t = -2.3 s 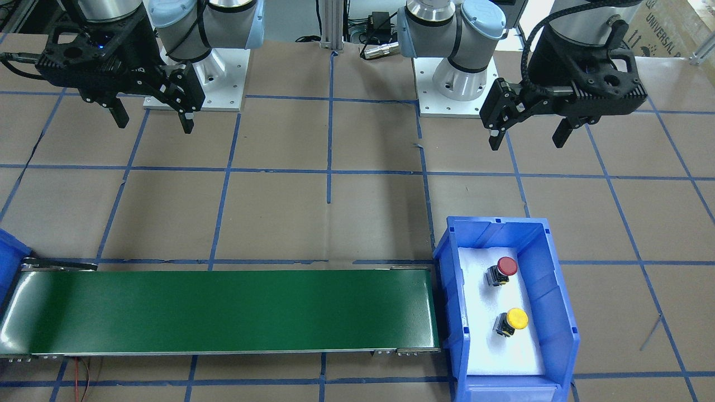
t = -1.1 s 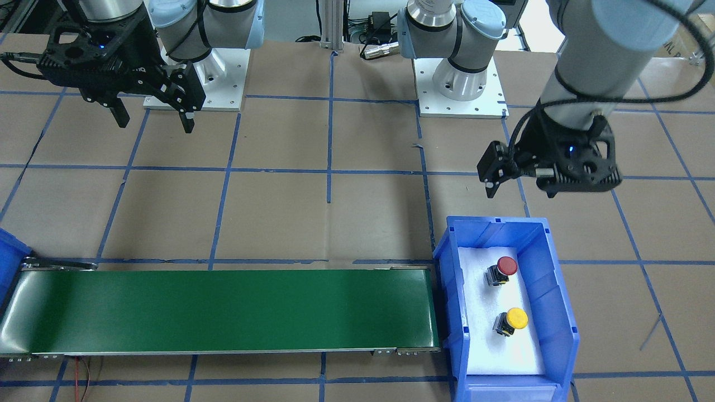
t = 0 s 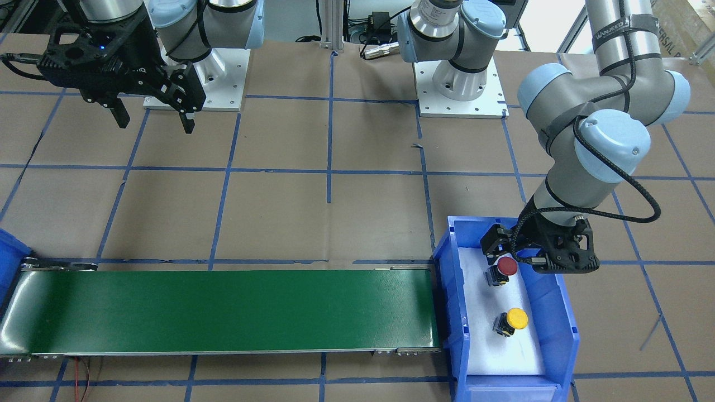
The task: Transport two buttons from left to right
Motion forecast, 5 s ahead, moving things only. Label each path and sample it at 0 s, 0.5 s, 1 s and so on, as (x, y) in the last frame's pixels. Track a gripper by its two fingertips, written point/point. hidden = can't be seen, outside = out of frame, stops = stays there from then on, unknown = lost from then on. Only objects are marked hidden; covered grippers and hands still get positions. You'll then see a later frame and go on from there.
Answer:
red push button: (503, 270) (503, 270) (503, 270) (503, 270) (503, 270) (503, 270) (510, 265) (523, 257) (476, 267) (419, 281) (392, 290)
robot's left gripper: (537, 260)/(492, 261) (528, 262)/(485, 263) (520, 258)/(479, 258) (519, 260)/(478, 261) (523, 265)/(482, 266) (520, 267)/(484, 268) (531, 276)/(510, 276) (547, 256)/(525, 257) (470, 250)/(449, 253) (418, 271)/(397, 274) (399, 292)/(379, 296)

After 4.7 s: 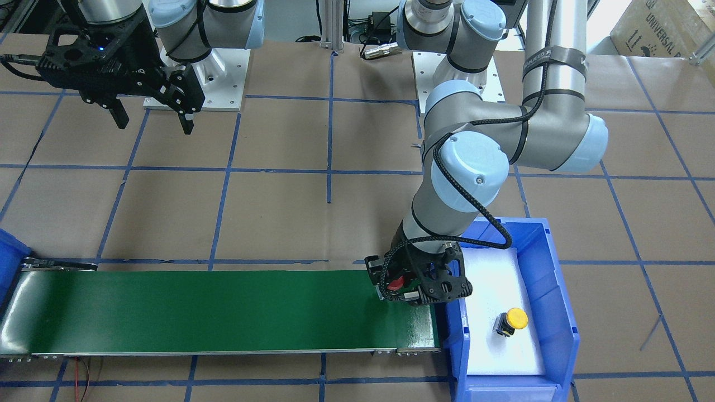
red push button: (394, 287) (390, 292) (387, 298) (382, 303) (374, 302) (365, 302) (358, 301) (351, 302) (343, 302) (335, 303) (328, 303)
robot's left gripper: (405, 282)/(385, 286) (398, 295)/(378, 299) (399, 299)/(379, 303) (408, 298)/(377, 304) (424, 294)/(376, 302) (501, 306)/(449, 312) (547, 310)/(495, 313) (549, 315)/(500, 316) (539, 313)/(493, 314) stops

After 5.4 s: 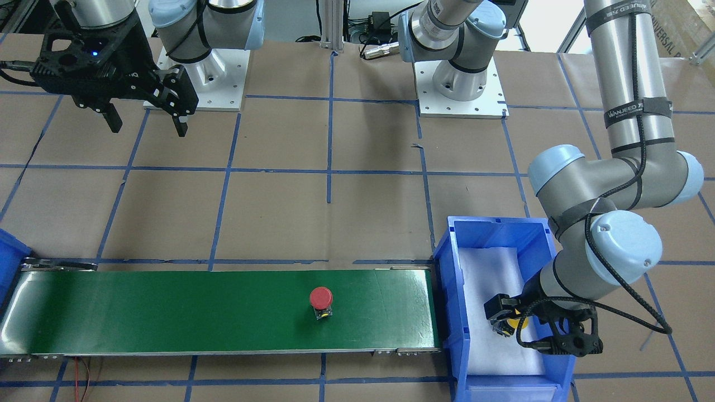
red push button: (322, 303) (313, 303) (304, 303) (296, 303) (288, 303) (280, 303) (273, 303) (265, 303) (257, 303) (250, 303) (242, 304)
yellow push button: (512, 322) (512, 323) (521, 314) (521, 302) (460, 278) (411, 277) (385, 299) (379, 300) (372, 301) (364, 300) (356, 299)
robot's left gripper: (539, 318)/(495, 319) (536, 321)/(498, 322) (533, 326)/(513, 326) (545, 296)/(524, 297) (491, 258)/(467, 260) (414, 281)/(393, 285) (399, 296)/(378, 299) (404, 298)/(370, 303) (419, 297)/(369, 302) (488, 268)/(435, 268) (534, 241)/(479, 242)
robot's right gripper: (181, 134)/(121, 130) (130, 138)/(66, 138) (84, 191)/(15, 193) (86, 269)/(21, 271) (112, 282)/(56, 287) (97, 296)/(40, 312) (81, 288)/(27, 319) (71, 280)/(28, 324) (65, 276)/(40, 326) (59, 282)/(41, 333) (74, 286)/(60, 335)

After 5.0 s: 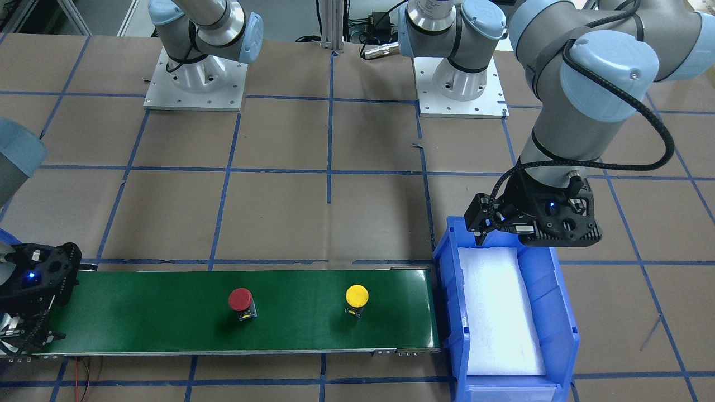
red push button: (242, 304) (234, 304) (226, 304) (218, 304) (210, 304) (202, 304) (195, 304) (187, 304) (179, 304) (171, 304) (163, 304)
yellow push button: (356, 299) (348, 300) (340, 300) (332, 300) (325, 300) (317, 300) (311, 300) (303, 301) (295, 301) (287, 301) (279, 301)
robot's left gripper: (534, 241)/(479, 242) (532, 235)/(479, 236) (537, 202)/(483, 203) (546, 173)/(491, 175) (548, 174)/(491, 170) (562, 175)/(503, 168) (575, 216)/(511, 206) (567, 260)/(504, 248) (568, 289)/(503, 276) (569, 300)/(503, 287) (534, 224)/(477, 213)

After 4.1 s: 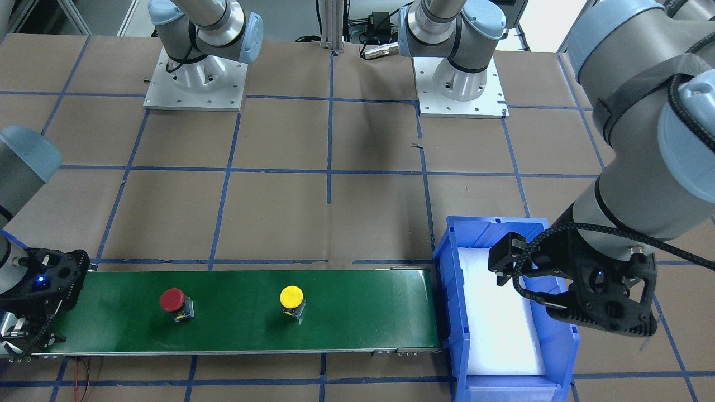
red push button: (177, 304) (169, 304) (161, 304) (152, 304) (144, 304) (136, 304) (128, 304) (120, 304) (112, 304) (105, 304) (98, 305)
yellow push button: (293, 301) (285, 301) (277, 301) (270, 301) (262, 302) (254, 303) (246, 303) (238, 303) (230, 303) (222, 303) (214, 303)
robot's left gripper: (569, 293)/(503, 280) (562, 289)/(498, 276) (529, 215)/(473, 204) (526, 212)/(471, 201) (525, 215)/(469, 204) (524, 218)/(468, 207) (533, 211)/(476, 202) (516, 208)/(466, 198) (499, 210)/(450, 196) (499, 207)/(451, 193) (522, 210)/(471, 198)
robot's right gripper: (79, 290)/(63, 338) (80, 291)/(63, 339) (80, 291)/(63, 339) (80, 292)/(63, 340) (77, 293)/(60, 341) (76, 295)/(58, 343) (75, 296)/(57, 344) (74, 300)/(56, 347) (79, 300)/(61, 348) (89, 298)/(74, 344) (96, 294)/(80, 340)

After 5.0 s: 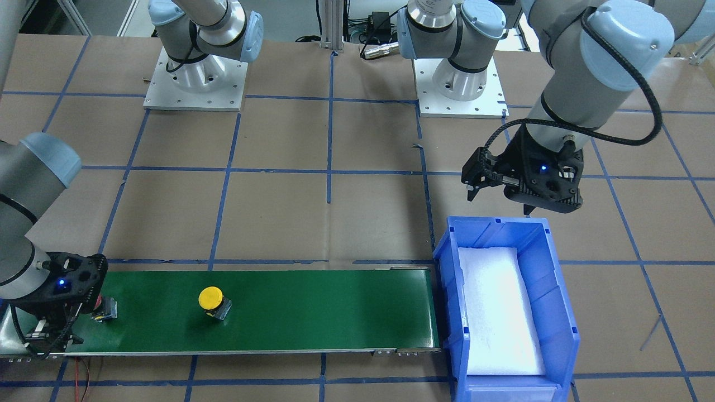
red push button: (98, 305) (90, 305) (82, 306) (72, 310) hidden hidden hidden hidden hidden hidden hidden
yellow push button: (214, 303) (207, 303) (199, 303) (190, 303) (181, 303) (173, 303) (166, 303) (159, 303) (150, 303) (142, 303) (133, 303)
robot's left gripper: (522, 210)/(471, 198) (535, 216)/(487, 204) (529, 216)/(482, 204) (508, 214)/(466, 203) (505, 213)/(464, 203) (503, 212)/(462, 202) (498, 210)/(458, 200) (495, 209)/(456, 198) (491, 206)/(452, 196) (503, 211)/(462, 200) (526, 213)/(478, 201)
robot's right gripper: (96, 294)/(80, 340) (97, 294)/(81, 339) (96, 297)/(82, 337) (86, 306)/(79, 327) (23, 311)/(10, 334) outside outside outside outside outside outside

